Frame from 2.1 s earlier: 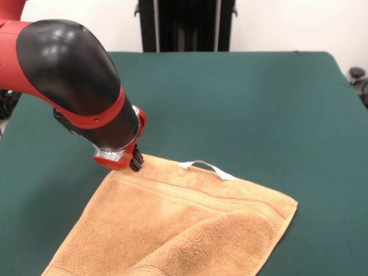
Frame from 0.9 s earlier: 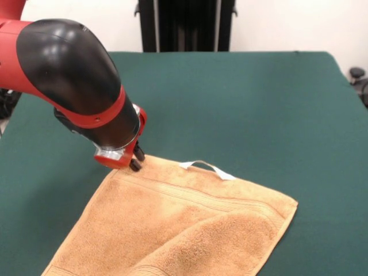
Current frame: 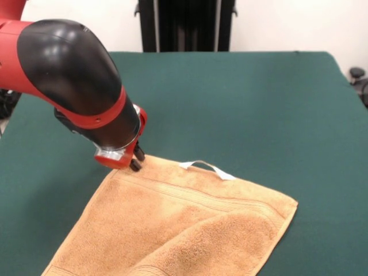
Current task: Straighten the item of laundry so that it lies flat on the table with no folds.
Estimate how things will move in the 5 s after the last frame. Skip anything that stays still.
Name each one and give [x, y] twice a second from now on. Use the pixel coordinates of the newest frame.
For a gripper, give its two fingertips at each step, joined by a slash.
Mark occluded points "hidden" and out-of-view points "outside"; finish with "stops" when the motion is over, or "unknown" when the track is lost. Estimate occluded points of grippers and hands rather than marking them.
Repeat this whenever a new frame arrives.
gripper: [143, 156]/[142, 159] [145, 149]/[143, 155] [148, 130]/[142, 150] [147, 130]/[142, 151] [148, 131]/[142, 151] [148, 131]/[142, 151] [147, 131]/[142, 151] [147, 132]/[141, 152] [146, 135]/[140, 154] stops

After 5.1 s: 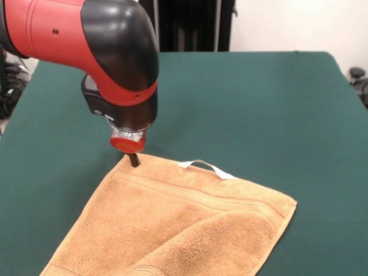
gripper: [144, 137]/[138, 155] [144, 139]/[138, 156] [143, 140]/[137, 157] [143, 140]/[137, 157] [143, 140]/[137, 157] [139, 151]/[137, 159] [137, 157]/[137, 157] stops

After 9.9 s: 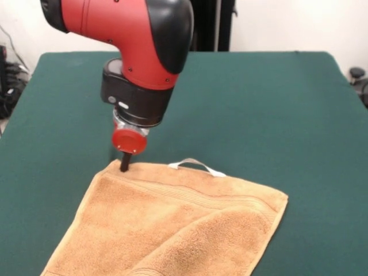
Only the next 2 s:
gripper: [127, 161]/[127, 161] [112, 167]/[112, 167] stops

